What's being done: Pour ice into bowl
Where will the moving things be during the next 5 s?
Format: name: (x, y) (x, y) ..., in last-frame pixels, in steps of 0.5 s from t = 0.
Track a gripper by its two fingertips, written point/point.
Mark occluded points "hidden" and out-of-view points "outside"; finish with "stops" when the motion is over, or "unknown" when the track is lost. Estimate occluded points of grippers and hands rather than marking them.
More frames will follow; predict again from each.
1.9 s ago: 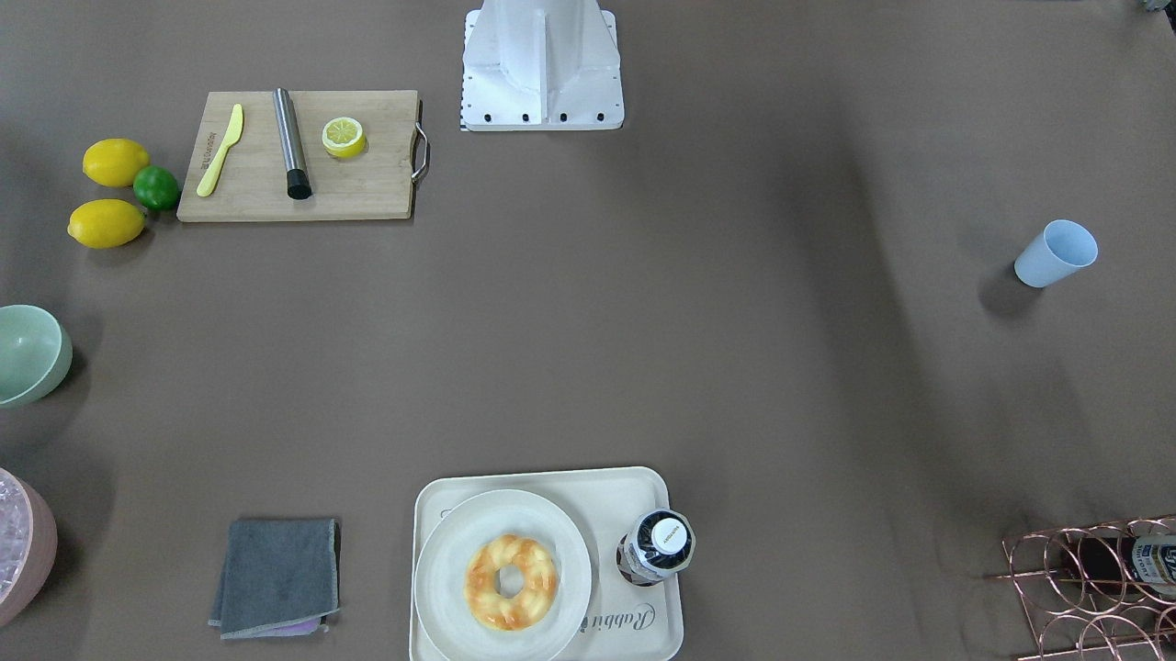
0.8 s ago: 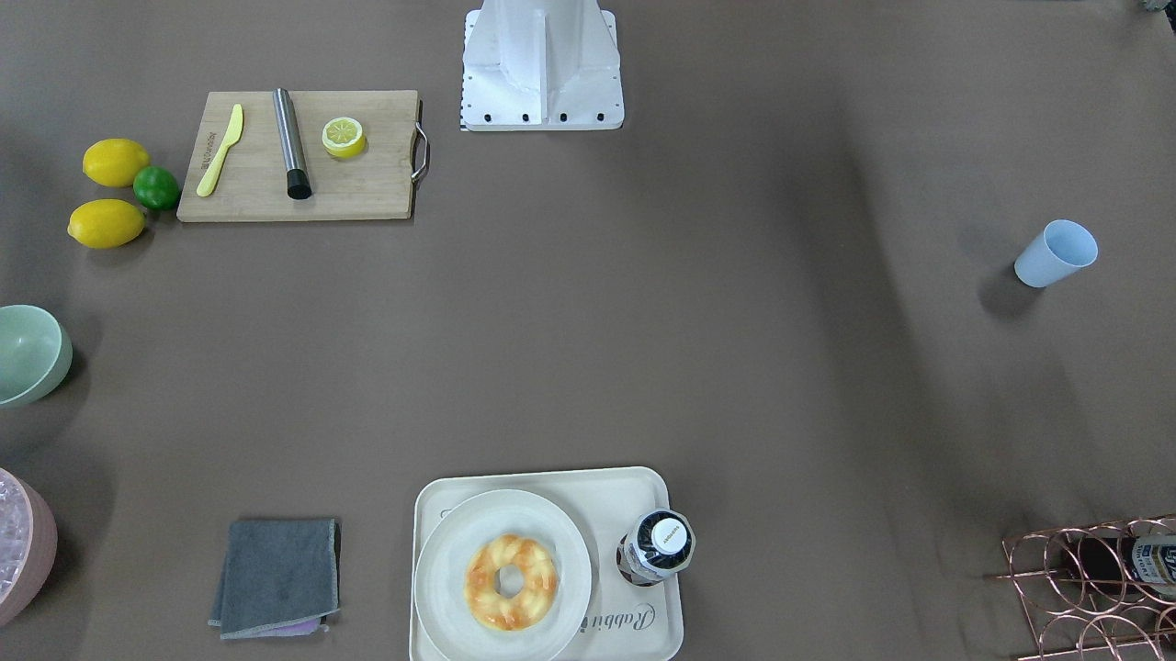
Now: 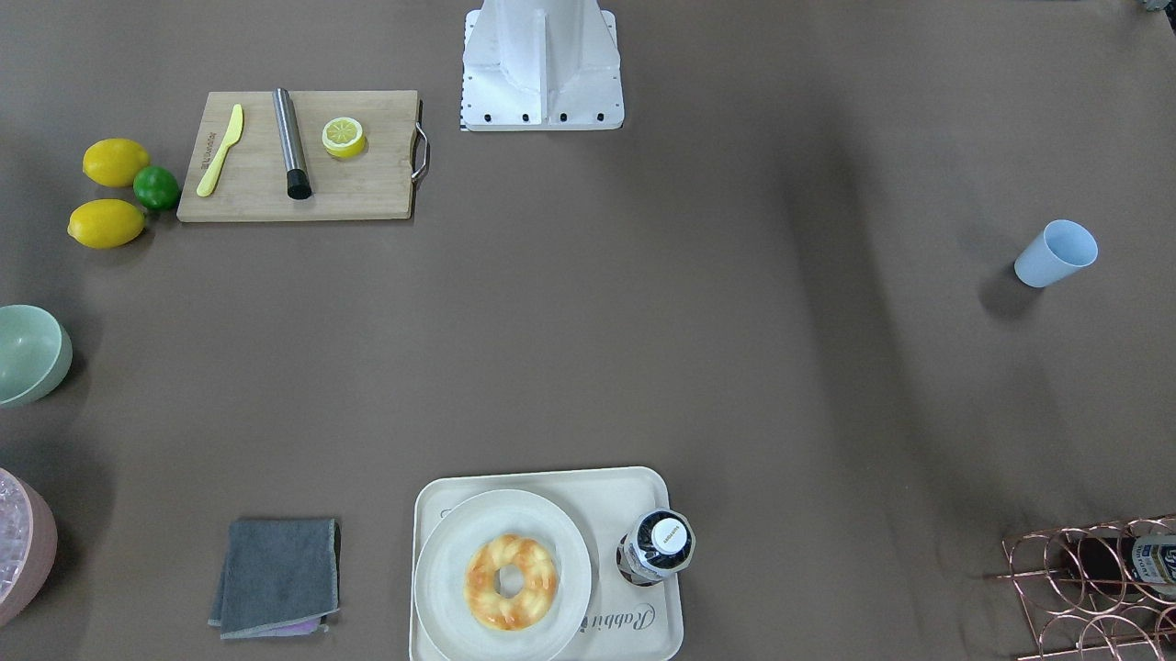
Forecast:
green bowl: (18, 356) (18, 356) (18, 356) (18, 356) (18, 356) (18, 356) (18, 356) (24, 358) (32, 361) (45, 362) (60, 363)
robot's left gripper: outside outside outside outside outside/(1170, 246) (1120, 192)/(1108, 249) (1075, 199)/(1073, 262) (1064, 205)/(1071, 266) (1034, 192)/(1043, 250) (1017, 204)/(1025, 261) (1021, 217)/(1026, 275)

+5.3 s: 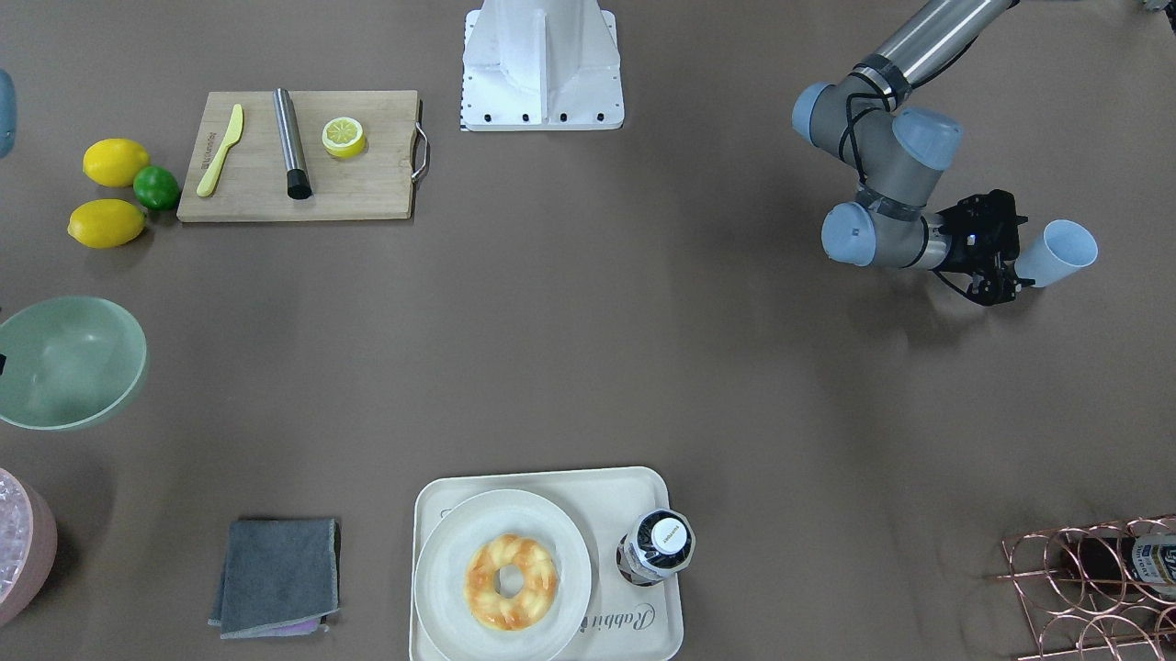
green bowl: (68, 364) (203, 366) (336, 366) (452, 337) (568, 308) (616, 305) (633, 313) (649, 321) (649, 330) (641, 341) (638, 345)
light blue cup: (1057, 253) (1059, 254) (1061, 255) (1063, 254) (1065, 252) (1066, 256) (1067, 262) (1067, 268) (1059, 274) (1047, 280) (1014, 275)
robot's left gripper: (1024, 223)/(1029, 280) (1029, 228)/(1034, 285) (1039, 238)/(1045, 293) (1055, 232)/(1063, 287) (1063, 229)/(1070, 282) (1069, 240)/(1075, 281) (1070, 249)/(1075, 291) (1061, 256)/(1064, 299) (1045, 267)/(1047, 311) (1041, 271)/(1042, 315) (1013, 266)/(1012, 313)
robot's right gripper: (2, 368)/outside (114, 377)/(110, 377) (279, 362)/(275, 362) (415, 327)/(411, 326) (523, 291)/(518, 291) (585, 314)/(581, 313) (600, 328)/(597, 328) (607, 319)/(604, 319) (604, 330)/(593, 329) (623, 334)/(562, 332) (557, 354)/(473, 355)

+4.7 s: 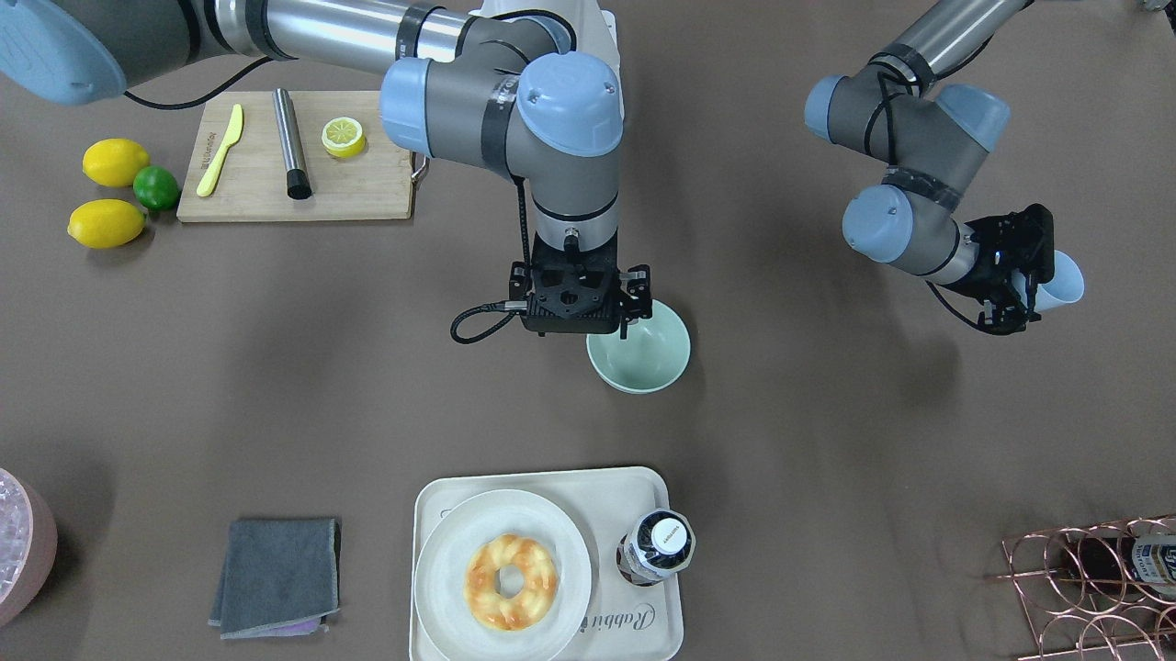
light blue cup: (1042, 283) (990, 269) (900, 267) (790, 272) (680, 277) (647, 300) (625, 310) (606, 310) (588, 310) (595, 314) (604, 318)
robot's left gripper: (1033, 271)/(1033, 316) (985, 260)/(983, 308) (893, 246)/(882, 292) (750, 236)/(729, 275) (674, 278)/(650, 311) (650, 305)/(630, 336) (606, 326)/(591, 357) (572, 320)/(561, 352) (573, 309)/(567, 340) (570, 300)/(570, 330) (577, 315)/(586, 345)
robot's right gripper: (616, 336)/(542, 333) (465, 376)/(373, 383) (194, 400)/(95, 417) outside outside outside stops

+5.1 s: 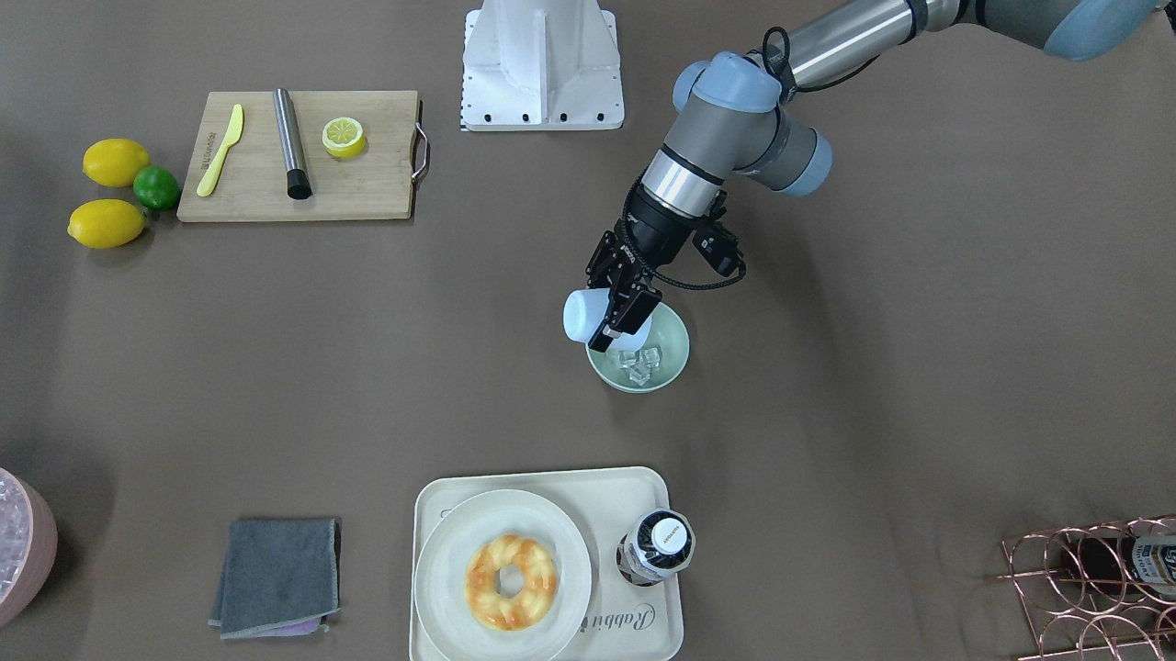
light blue cup: (606, 319) (648, 334) (778, 333) (908, 333) (1038, 305) (1096, 280) (1118, 261) (1141, 241) (1125, 246) (1108, 251) (1098, 253)
robot's left gripper: (581, 319)/(592, 349) (602, 338)/(618, 368) (700, 352)/(714, 390) (871, 332)/(894, 376) (1024, 301)/(1044, 344) (1117, 246)/(1136, 287) (1134, 218)/(1146, 260) (1134, 225)/(1142, 268) (1114, 237)/(1120, 278) (1101, 236)/(1107, 278) (1098, 227)/(1105, 282)
robot's right gripper: outside outside outside outside outside outside outside (169, 413)/(71, 399) (424, 365)/(345, 357) (575, 317)/(505, 312) (625, 308)/(558, 303)

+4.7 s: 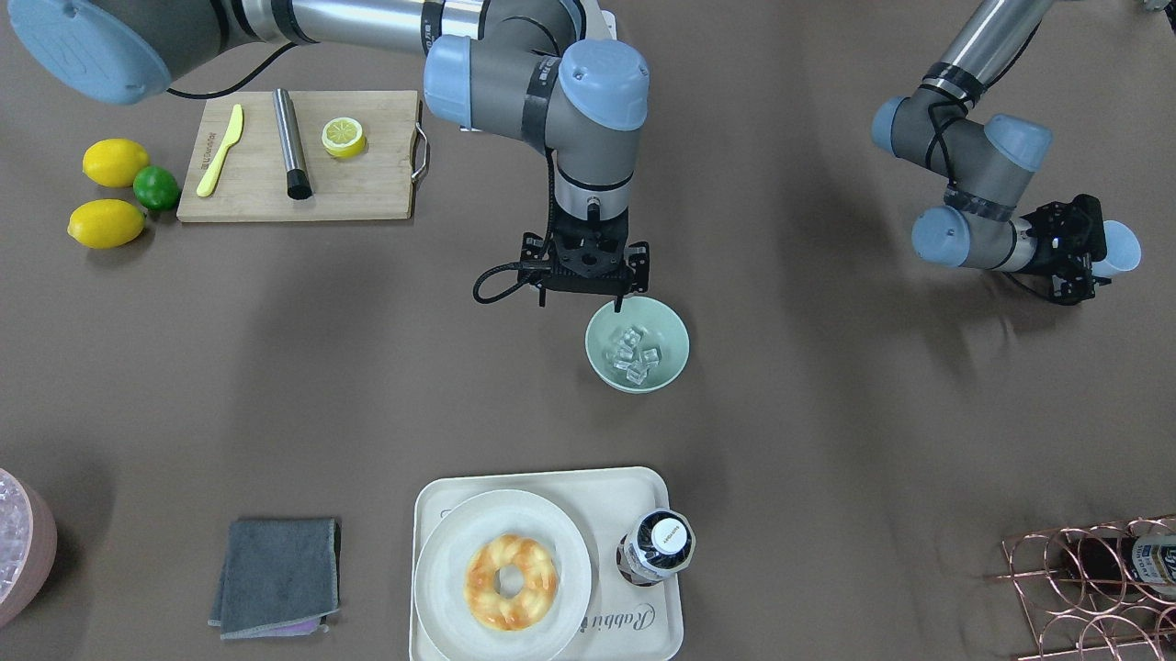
green bowl: (638, 345) (638, 345) (638, 345) (638, 347) (640, 351) (642, 356) (605, 368) (542, 384) (397, 393) (218, 398) (103, 391)
clear ice cubes: (634, 354) (634, 354) (634, 354) (635, 356) (637, 361) (639, 367) (603, 379) (543, 397) (407, 403) (240, 404) (129, 396)
robot's left gripper: (1100, 234)/(1106, 279) (1099, 225)/(1106, 280) (1092, 208)/(1098, 266) (1085, 179)/(1085, 242) (1139, 171)/(1122, 243) outside outside outside outside outside outside
robot's right gripper: (612, 308)/(544, 303) (625, 314)/(558, 310) (615, 345)/(549, 339) (608, 362)/(550, 357) (603, 361)/(578, 359) (599, 357)/(594, 357) (582, 373)/(578, 373) (512, 398)/(507, 398) (345, 413)/(341, 414) (171, 418)/(167, 420) (29, 414)/(24, 415)

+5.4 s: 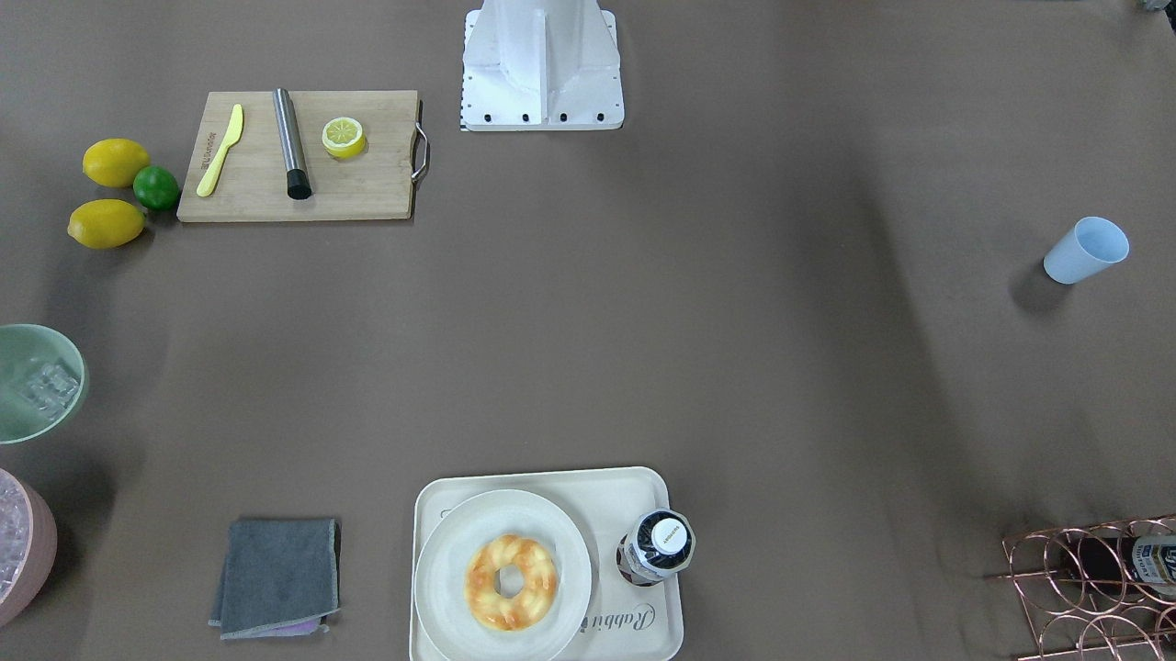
green bowl: (22, 384) (6, 362) stops
clear ice cubes: (50, 387) (17, 364) (5, 354) stops

